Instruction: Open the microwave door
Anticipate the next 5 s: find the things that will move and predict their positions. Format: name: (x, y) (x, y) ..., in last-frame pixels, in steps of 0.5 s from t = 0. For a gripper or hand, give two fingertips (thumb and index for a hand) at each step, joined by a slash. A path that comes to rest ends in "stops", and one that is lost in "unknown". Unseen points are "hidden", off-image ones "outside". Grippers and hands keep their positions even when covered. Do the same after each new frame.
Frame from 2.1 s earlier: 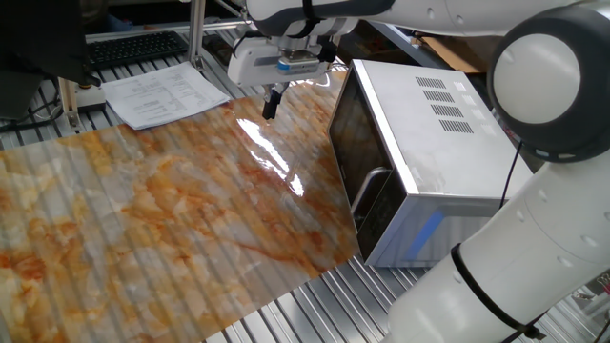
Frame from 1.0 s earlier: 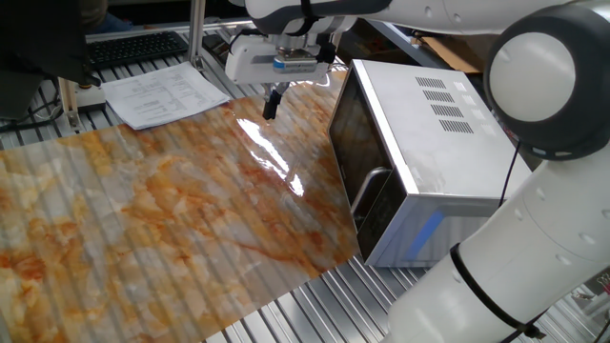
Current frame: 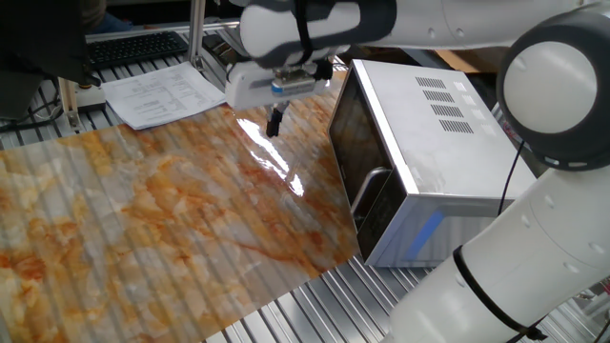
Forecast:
gripper: (271, 132)/(271, 132) (287, 147)/(287, 147) (300, 163)/(300, 163) (311, 175)/(311, 175) (312, 176)/(312, 176) (312, 176)/(312, 176) (313, 176)/(313, 176) (316, 176)/(316, 176) (321, 176)/(321, 176) (334, 176)/(334, 176) (340, 176)/(340, 176)

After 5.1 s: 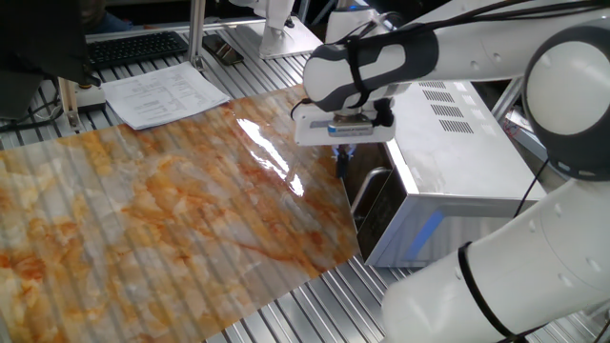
gripper: (340, 176)/(340, 176) (343, 178)/(343, 178) (344, 178)/(344, 178) (346, 179)/(346, 179) (347, 179)/(347, 179) (350, 178)/(350, 178) (352, 177)/(352, 177) (355, 177)/(355, 177) stops

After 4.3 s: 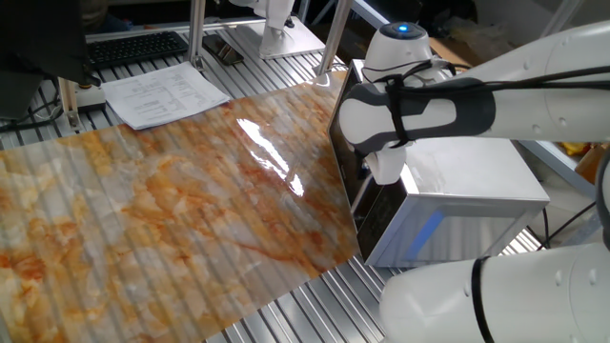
gripper: (360, 177)/(360, 177) (360, 177)/(360, 177) (360, 177)/(360, 177) (360, 177)/(360, 177) (369, 193)/(355, 165) (381, 198)/(364, 170) (382, 199)/(364, 172) (383, 200)/(365, 173) (383, 200)/(367, 173) stops

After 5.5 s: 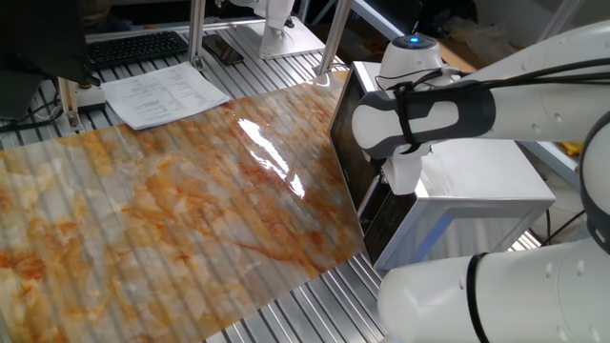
gripper: (384, 200)/(372, 172) (380, 191)/(378, 188) (378, 191)/(376, 187) (370, 191)/(369, 188) (366, 191)/(365, 188) (366, 191)/(365, 188) (366, 191)/(365, 188) (371, 200)/(357, 173) (360, 197)/(347, 170) (348, 194)/(333, 166) (346, 195)/(324, 169)

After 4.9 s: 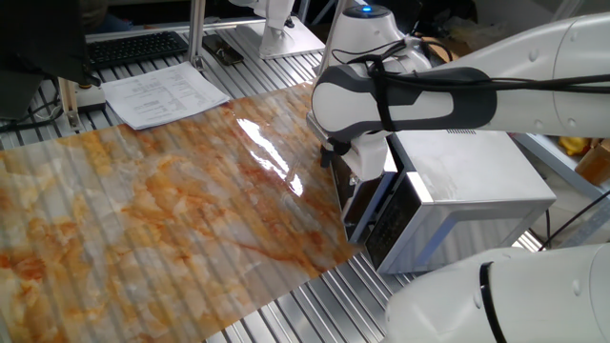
human hand on the left: outside outside (34, 205)/(45, 214) (34, 207)/(45, 215) (59, 161)/(84, 164) (196, 177)/(229, 178) (318, 195)/(347, 196) (226, 203)/(255, 206) (73, 247)/(105, 254) (38, 259)/(65, 267) (36, 258)/(59, 266)
human hand on the right: outside outside outside outside outside outside outside outside (112, 21)/(124, 23) (132, 23)/(144, 25) (147, 25)/(159, 27)
gripper: (347, 194)/(325, 168) (346, 195)/(320, 171) (346, 194)/(314, 174) (346, 192)/(309, 176) (345, 190)/(305, 179) (345, 190)/(305, 179) (345, 190)/(305, 179) (342, 189)/(307, 180) (315, 185)/(315, 185) (307, 186)/(307, 186) (306, 186)/(306, 186)

